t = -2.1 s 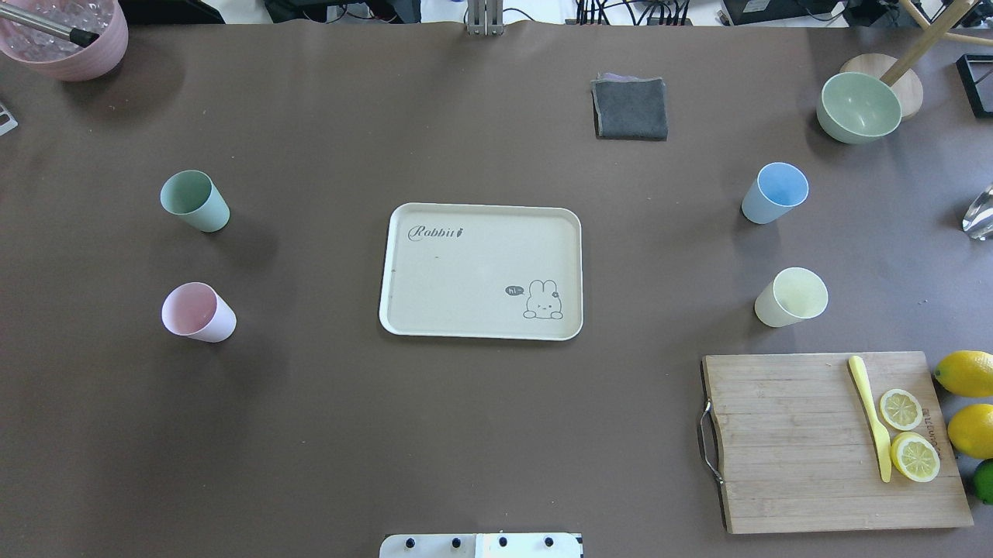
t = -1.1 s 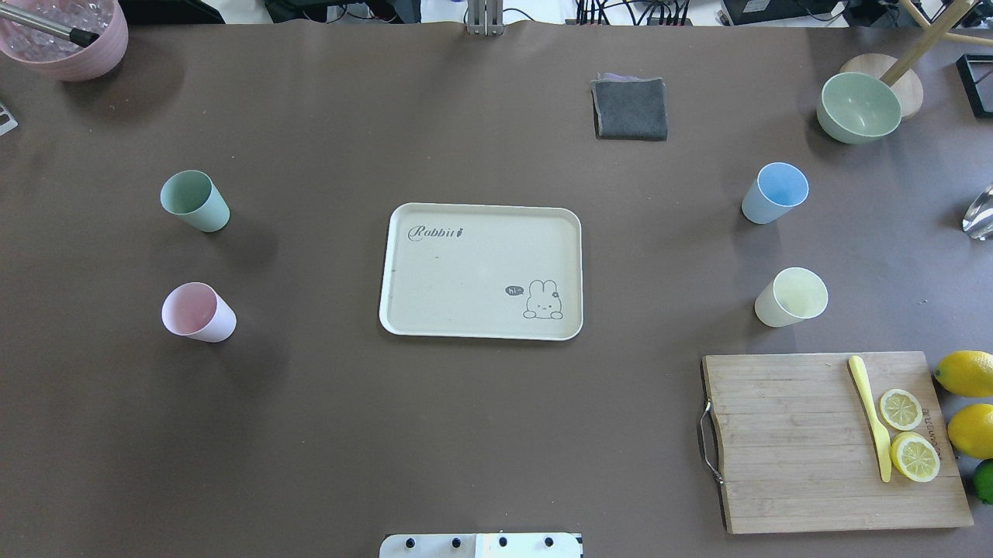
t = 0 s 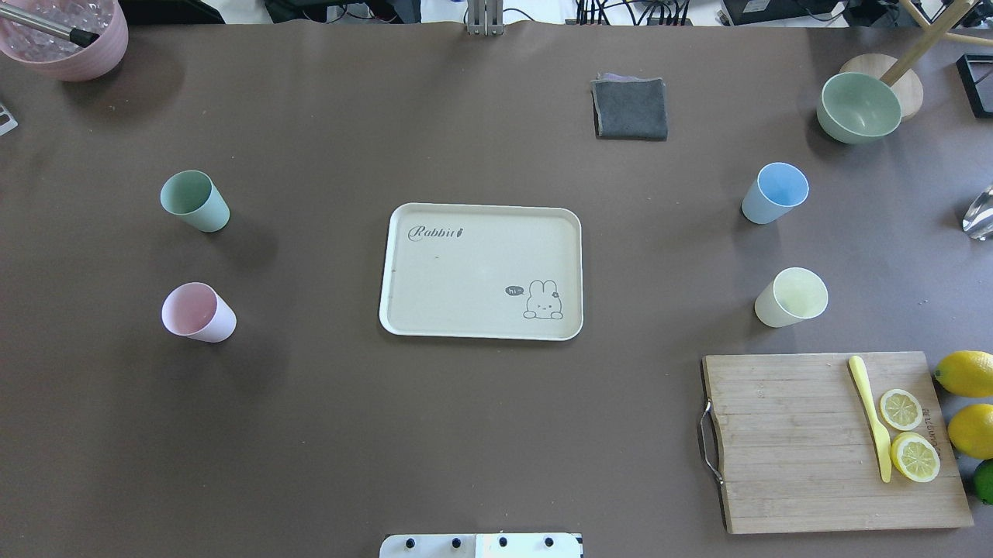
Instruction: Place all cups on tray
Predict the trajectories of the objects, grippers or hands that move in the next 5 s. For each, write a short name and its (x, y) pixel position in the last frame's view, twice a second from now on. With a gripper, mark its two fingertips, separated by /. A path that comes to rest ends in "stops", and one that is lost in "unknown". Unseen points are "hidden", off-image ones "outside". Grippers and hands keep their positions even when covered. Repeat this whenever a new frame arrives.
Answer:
green cup: (196, 201) (196, 201) (196, 201) (196, 201) (196, 201) (196, 201) (270, 205) (347, 209) (412, 216) (418, 229) (417, 228)
robot's left gripper: outside outside outside (66, 161)/(119, 163) (129, 182)/(174, 186) (169, 199)/(175, 200) (201, 174)/(202, 174) (305, 177)/(306, 177) (390, 219)/(392, 219) (396, 228)/(399, 228) (347, 190)/(399, 187)
robot's right gripper: outside outside (873, 156)/(938, 148) (823, 158)/(885, 151) (820, 158)/(881, 151) (820, 159)/(882, 151) (822, 161)/(884, 154) (824, 164)/(886, 157) (824, 167)/(885, 159) (822, 169)/(883, 161) (817, 172)/(874, 165)

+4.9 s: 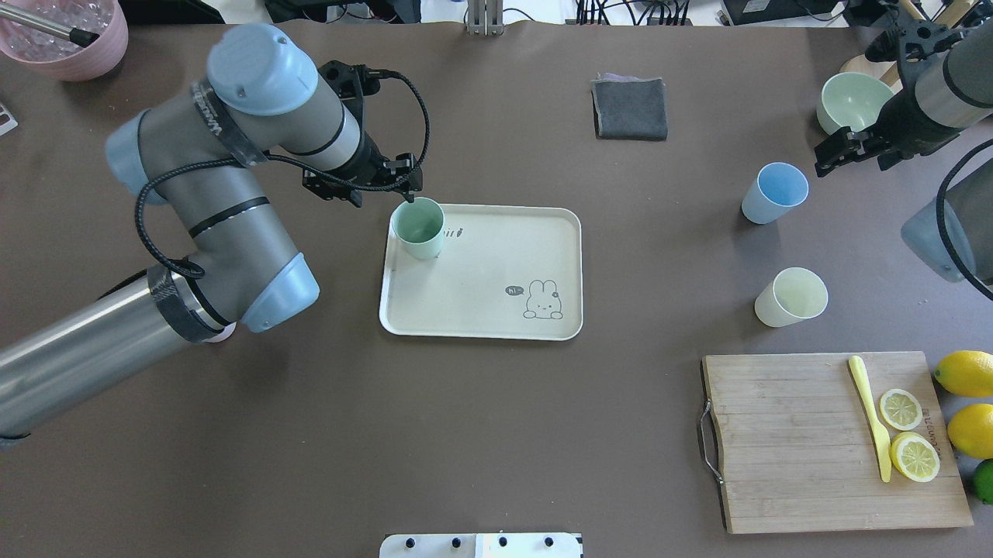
blue cup: (774, 192) (774, 192) (774, 192) (735, 186) (683, 178) (638, 193) (595, 213) (564, 225) stops
robot's left gripper: (367, 203)/(406, 200) (304, 172)/(364, 171) (299, 170)/(359, 169) (292, 163)/(352, 162) (205, 152)/(265, 155) (141, 174)/(200, 182) (134, 176)/(194, 184) (129, 180)/(189, 188) (104, 226)/(161, 231) (132, 287)/(187, 288) (155, 312)/(191, 315)
robot's right gripper: (819, 171)/(879, 164) (795, 179)/(843, 174) (787, 189)/(820, 185) (786, 183)/(787, 183) (710, 177)/(711, 177) (611, 192)/(613, 193) (579, 216)/(582, 217) (561, 204)/(604, 211) (589, 159)/(649, 169) (677, 131)/(739, 134) (704, 129)/(766, 130)

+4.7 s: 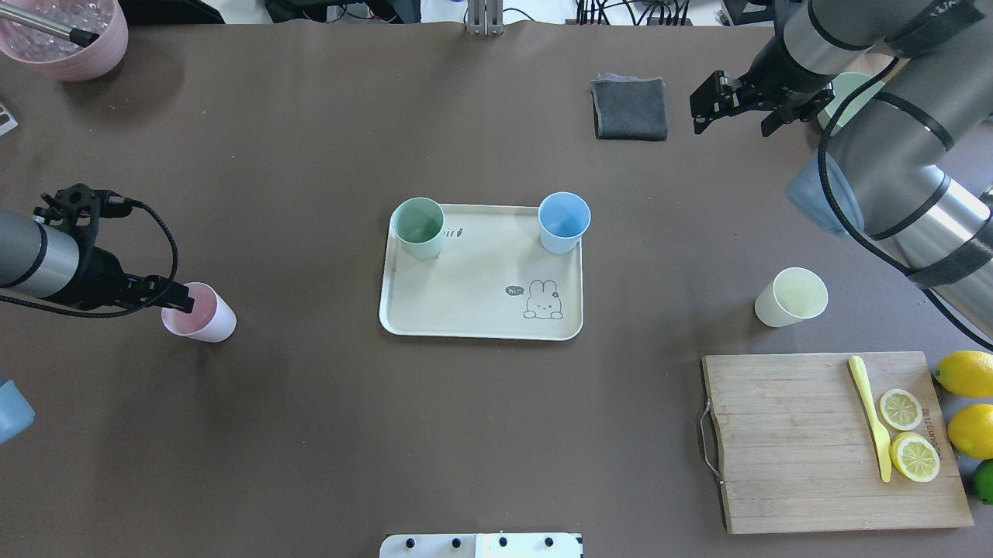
pink cup: (199, 313) (219, 307) (268, 297) (352, 293) (393, 296) (402, 295) stops
pale yellow cup: (791, 298) (791, 298) (791, 298) (791, 298) (791, 298) (791, 298) (791, 298) (791, 298) (791, 298) (787, 297) (751, 282)
robot's left gripper: (137, 302)/(190, 305) (177, 313)/(186, 314) (235, 290)/(236, 290) (348, 297)/(350, 297) (384, 290)/(385, 290) (379, 287)/(393, 287) (301, 212)/(362, 209) (227, 160)/(292, 161) (220, 157)/(285, 158) (219, 156)/(284, 158) (207, 160)/(272, 162)
robot's right gripper: (697, 129)/(759, 131) (711, 130)/(772, 131) (753, 143)/(814, 140) (816, 163)/(878, 157) (830, 167)/(891, 160) (840, 178)/(902, 172) (859, 217)/(923, 213) (829, 270)/(890, 269) (802, 296)/(854, 295) (799, 298)/(810, 297) (737, 266)/(739, 266)

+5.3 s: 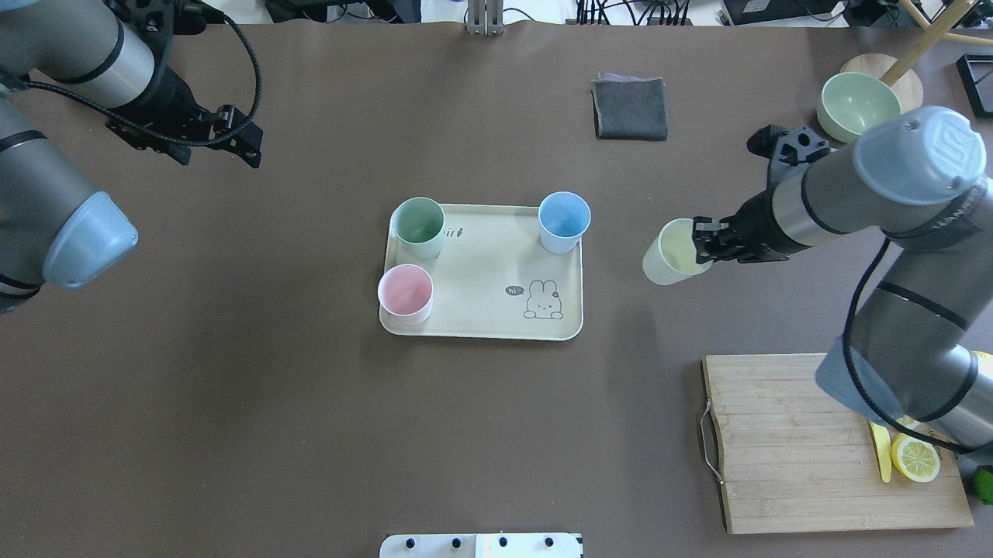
pale yellow cup: (678, 251) (547, 291) (542, 304) stops
robot's left gripper: (172, 155)/(237, 161) (150, 152)/(215, 159) (149, 152)/(214, 159) (145, 150)/(210, 156) (62, 139)/(127, 146) outside outside outside outside outside outside
robot's right gripper: (655, 262)/(657, 262) (564, 298)/(566, 299) (564, 309)/(566, 309) (559, 278)/(594, 284) (659, 163)/(724, 167) (867, 121)/(933, 110) outside outside outside outside outside

